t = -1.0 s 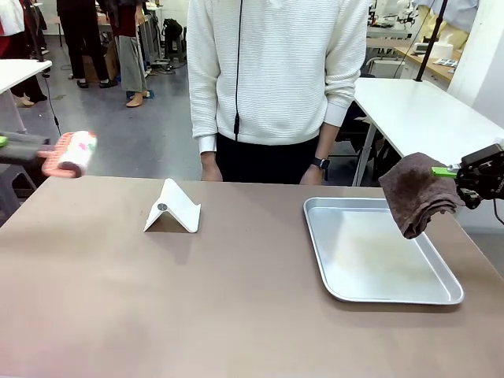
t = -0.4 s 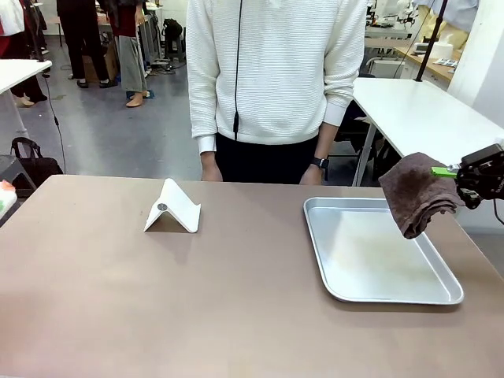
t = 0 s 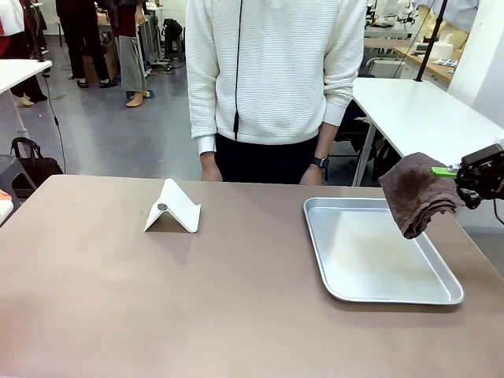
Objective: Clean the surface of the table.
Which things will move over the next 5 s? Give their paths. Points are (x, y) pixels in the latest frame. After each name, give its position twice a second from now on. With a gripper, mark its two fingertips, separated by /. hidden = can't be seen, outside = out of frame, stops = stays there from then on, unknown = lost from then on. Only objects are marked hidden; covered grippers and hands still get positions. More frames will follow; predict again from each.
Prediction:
lint roller with black handle: (2, 205) (3, 206) (3, 206) (54, 194) (106, 183) (165, 187) (171, 191) (174, 191) (175, 189) (178, 195) (179, 199)
folded brown towel: (418, 193) (418, 193) (418, 193) (364, 195) (310, 198) (269, 217) (269, 220) (268, 222) (268, 224) (267, 228) (267, 229)
robot's left gripper: outside outside outside outside (47, 154)/(47, 163) (140, 166)/(135, 172) (156, 171)/(150, 175) (154, 171)/(148, 175) (162, 164)/(156, 168) (167, 172)/(160, 175) (167, 176)/(160, 179)
robot's right gripper: (430, 176)/(431, 173) (430, 176)/(431, 173) (430, 176)/(431, 173) (405, 170)/(406, 167) (316, 177)/(315, 174) (272, 202)/(271, 200) (271, 205)/(271, 203) (270, 207)/(270, 205) (270, 210)/(269, 208) (270, 213)/(269, 210) (271, 214)/(271, 212)

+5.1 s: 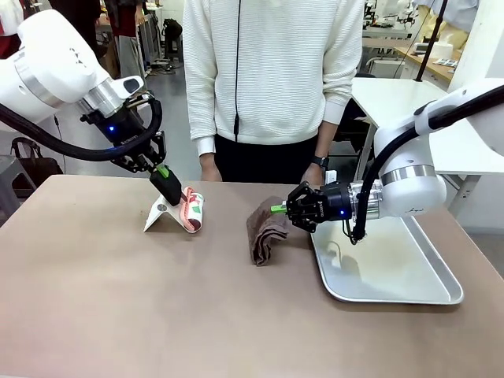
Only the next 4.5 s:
folded brown towel: (267, 229) (269, 233) (272, 236) (275, 239) (277, 242) (276, 247) stops
robot's left gripper: (167, 177)/(160, 180) (176, 169)/(147, 182) (172, 166)/(144, 179) (160, 165)/(128, 180) (141, 158)/(108, 175) (107, 158)/(82, 182) (42, 143)/(38, 182) (34, 143)/(45, 176) (33, 150)/(41, 182) (34, 150)/(41, 182)
robot's right gripper: (271, 214)/(271, 212) (280, 229)/(274, 200) (280, 233)/(272, 208) (286, 238)/(268, 210) (312, 241)/(285, 219) (331, 241)/(302, 215) (360, 213)/(360, 171) (424, 192)/(443, 149) (414, 197)/(431, 153) (415, 196)/(432, 153)

